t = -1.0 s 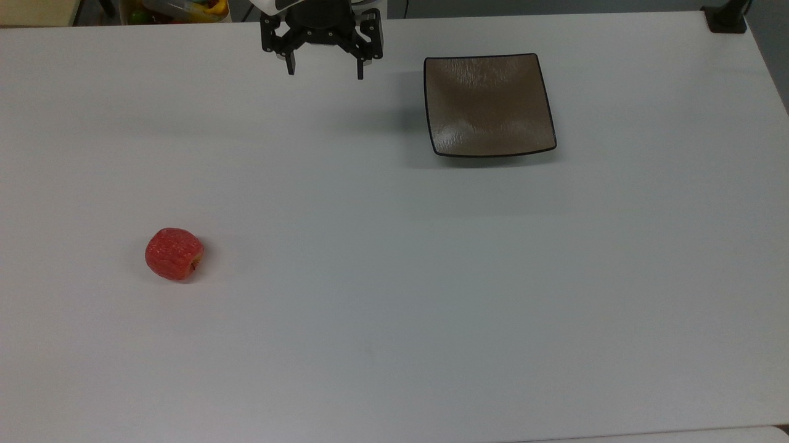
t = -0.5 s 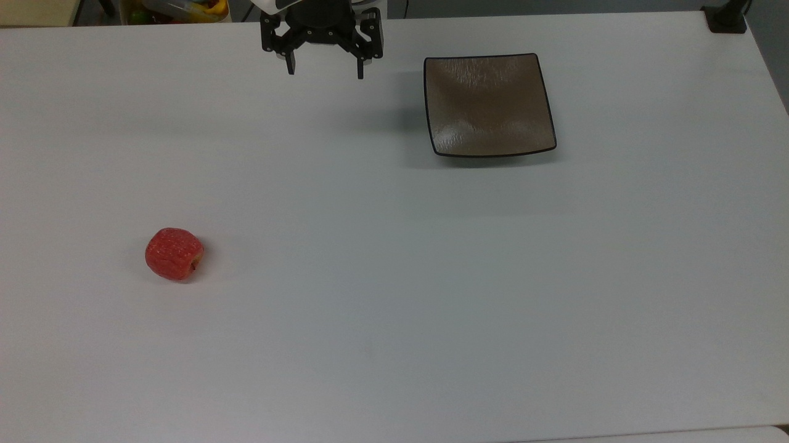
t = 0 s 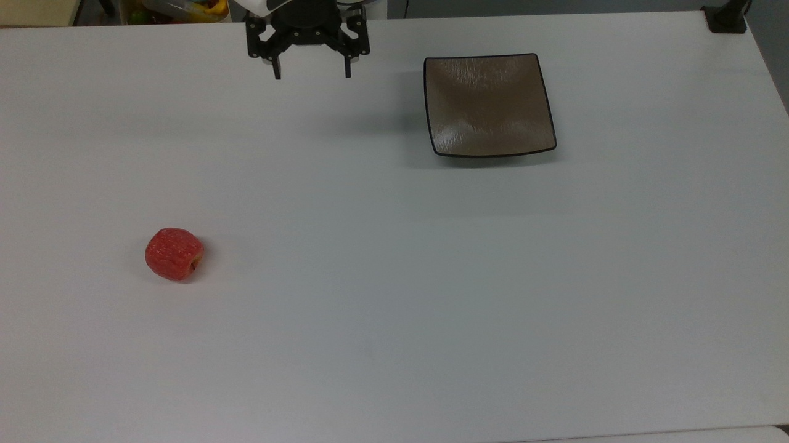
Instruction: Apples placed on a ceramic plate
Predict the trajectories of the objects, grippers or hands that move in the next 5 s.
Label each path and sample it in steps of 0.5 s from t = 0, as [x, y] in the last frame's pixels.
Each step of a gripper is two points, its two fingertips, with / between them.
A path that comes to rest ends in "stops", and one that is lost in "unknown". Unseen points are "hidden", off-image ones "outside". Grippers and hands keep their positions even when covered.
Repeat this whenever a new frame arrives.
red apple: [174, 253] [174, 253] [174, 253] [174, 253] [174, 253] [173, 254] [176, 252] [247, 231] [361, 183] [437, 118] [465, 113]
gripper: [280, 75]/[344, 73] [203, 140]/[264, 129] [153, 192]/[210, 170] [141, 233]/[192, 209] [145, 252]/[191, 226] [151, 258]/[185, 238] [143, 256]/[181, 239] [217, 232]/[258, 221] [337, 176]/[379, 170] [416, 113]/[455, 106] [444, 109]/[483, 102]

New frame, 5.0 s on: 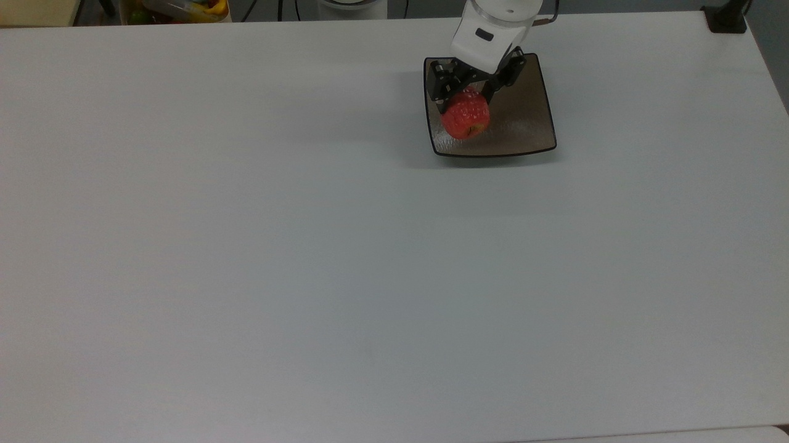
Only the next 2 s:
red apple: [465, 113] [477, 108] [485, 106] [486, 105] [495, 98]
gripper: [444, 109]/[483, 102] [439, 108]/[488, 99] [415, 91]/[470, 87] [300, 70]/[363, 74] [290, 71]/[352, 74]

